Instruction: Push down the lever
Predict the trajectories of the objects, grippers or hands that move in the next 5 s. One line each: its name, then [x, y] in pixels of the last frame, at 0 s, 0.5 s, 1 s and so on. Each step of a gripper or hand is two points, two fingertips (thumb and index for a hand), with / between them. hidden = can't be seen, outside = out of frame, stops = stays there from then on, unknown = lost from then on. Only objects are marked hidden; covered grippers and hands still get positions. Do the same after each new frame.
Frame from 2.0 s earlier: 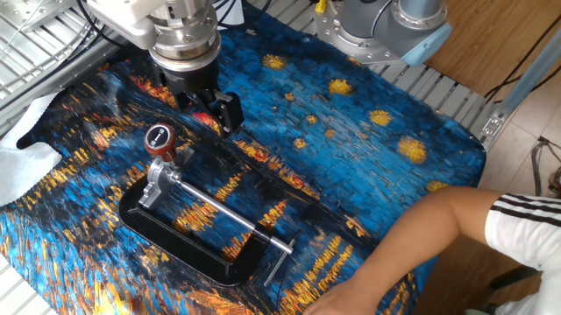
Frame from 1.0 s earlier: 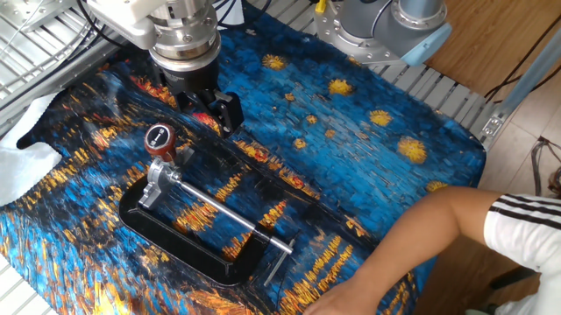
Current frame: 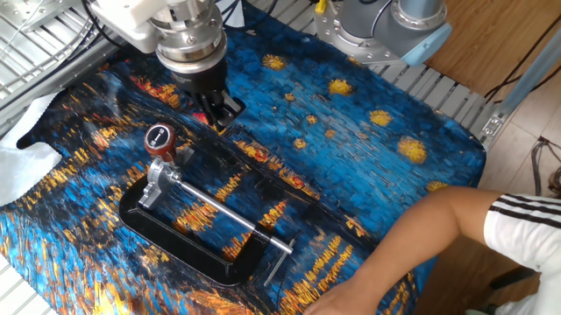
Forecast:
metal lever with red knob: [163, 164] [163, 164] [163, 164] [172, 171] [182, 185] [162, 171] [163, 172] [185, 190] [169, 180] [164, 175] [179, 187]
black C-clamp: [203, 230] [203, 230] [203, 230] [211, 236] [221, 248] [203, 234] [204, 235] [221, 255] [207, 245] [203, 240] [213, 252]
human hand: [330, 313]/[299, 313] [318, 309]/[290, 307] [262, 277]/[243, 269] [276, 301]/[247, 277] [288, 310]/[260, 286] [268, 296]/[244, 271] [270, 297]/[245, 273] [290, 311]/[263, 300] [275, 300]/[249, 283] [270, 294]/[246, 274] [282, 310]/[255, 290]

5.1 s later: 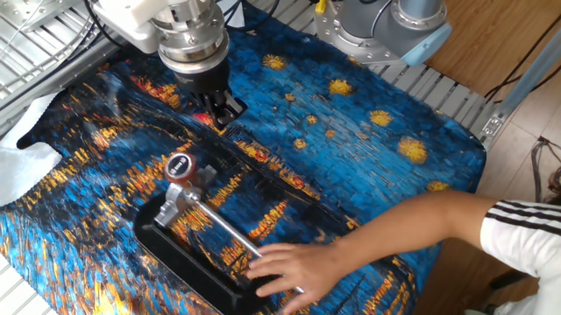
metal lever with red knob: [182, 189] [167, 172] [179, 178] [183, 185] [159, 174] [174, 185] [175, 187] [159, 176] [170, 182] [168, 181] [164, 177]
black C-clamp: [215, 255] [204, 239] [214, 245] [216, 252] [198, 239] [210, 251] [208, 254] [198, 242] [207, 249] [205, 248] [202, 243]
human hand: [284, 313]/[257, 293] [270, 295]/[248, 266] [282, 304]/[261, 273] [284, 308]/[267, 282] [267, 291]/[250, 264] [280, 307]/[260, 280] [275, 309]/[255, 282] [268, 293]/[245, 267] [276, 301]/[252, 279] [274, 300]/[249, 279] [270, 295]/[246, 271]
gripper: [223, 122]/[222, 121] [222, 121]/[222, 121] [222, 122]/[222, 122] [222, 122]/[221, 122] [222, 122]/[221, 122] [222, 123]/[221, 122] [222, 124]/[221, 123] [221, 125]/[220, 124] [216, 129]/[215, 128] [212, 129]/[212, 129] [198, 128]/[197, 128]

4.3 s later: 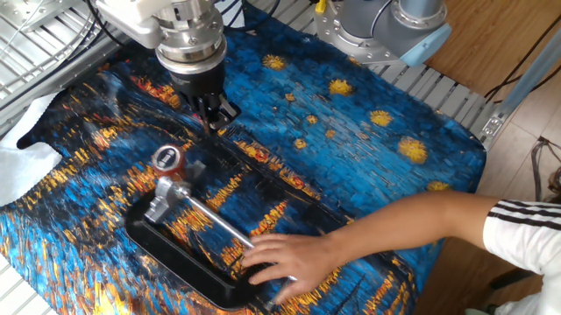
metal lever with red knob: [170, 183] [166, 179] [161, 174] [157, 172] [152, 177] [146, 185] [141, 197] [140, 204] [139, 207] stops
black C-clamp: [206, 250] [203, 245] [200, 240] [197, 235] stops
human hand: [275, 302]/[250, 282] [271, 297]/[247, 274] [267, 293]/[245, 267] [264, 289]/[243, 261] stops
gripper: [214, 129]/[214, 129] [208, 128]/[207, 128] [188, 131]/[187, 130] [173, 141]/[172, 140] [166, 158]/[165, 158] [157, 176]/[156, 175] [147, 194]/[147, 194] [142, 209]/[141, 209] [137, 220]/[137, 219] [139, 223]/[138, 223] [151, 209]/[151, 208]

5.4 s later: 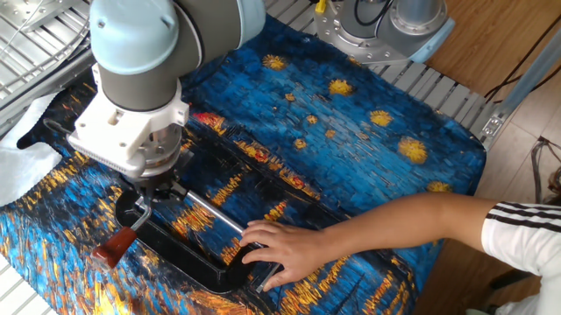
gripper: [152, 199]/[151, 199] [148, 211]/[147, 210] [142, 224]/[141, 224] [141, 230]/[140, 229] [143, 210]/[143, 209] [167, 178]/[166, 177] [199, 158]/[199, 157] [204, 164]/[203, 163] [201, 176]/[201, 176] [200, 187]/[199, 187] [191, 205]/[190, 204]

